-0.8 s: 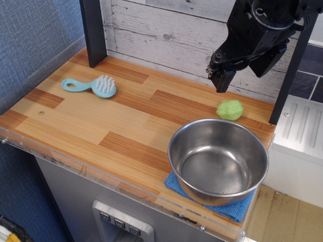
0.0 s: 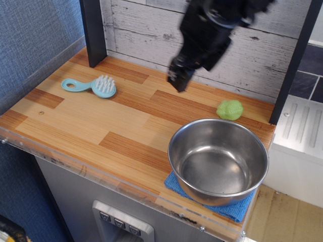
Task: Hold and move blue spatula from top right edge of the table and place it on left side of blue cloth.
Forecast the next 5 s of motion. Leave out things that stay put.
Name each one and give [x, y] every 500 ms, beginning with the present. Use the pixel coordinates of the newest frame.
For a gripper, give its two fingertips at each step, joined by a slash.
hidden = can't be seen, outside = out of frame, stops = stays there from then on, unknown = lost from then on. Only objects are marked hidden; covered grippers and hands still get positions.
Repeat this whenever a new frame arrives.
light blue brush with white bristles: [92, 86] [92, 86] [92, 86] [92, 86] [90, 84] [87, 83] [93, 71] [101, 57] [115, 57] [135, 75] [134, 98]
black robot gripper: [180, 91]/[208, 71] [143, 92]/[167, 68] [107, 98]/[126, 72] [107, 95]/[119, 72] [99, 99]/[112, 79] [94, 100]/[107, 83] [100, 88]/[112, 72] [108, 75]/[121, 58] [121, 77]/[135, 60] [139, 98]/[153, 80] [137, 123]/[152, 104]

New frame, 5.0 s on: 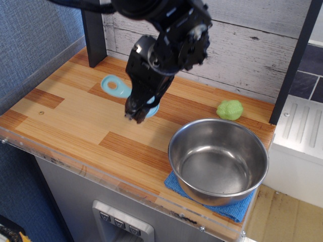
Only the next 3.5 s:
light blue brush with white bristles: [134, 98] [131, 121] [127, 133] [123, 149] [123, 153] stops
black robot gripper: [137, 123]/[152, 104] [135, 146]/[149, 126] [131, 158]/[145, 138] [129, 169]/[143, 148] [129, 167]/[146, 144] [130, 157]/[149, 132] [134, 132]/[154, 107] [138, 106]/[159, 81]

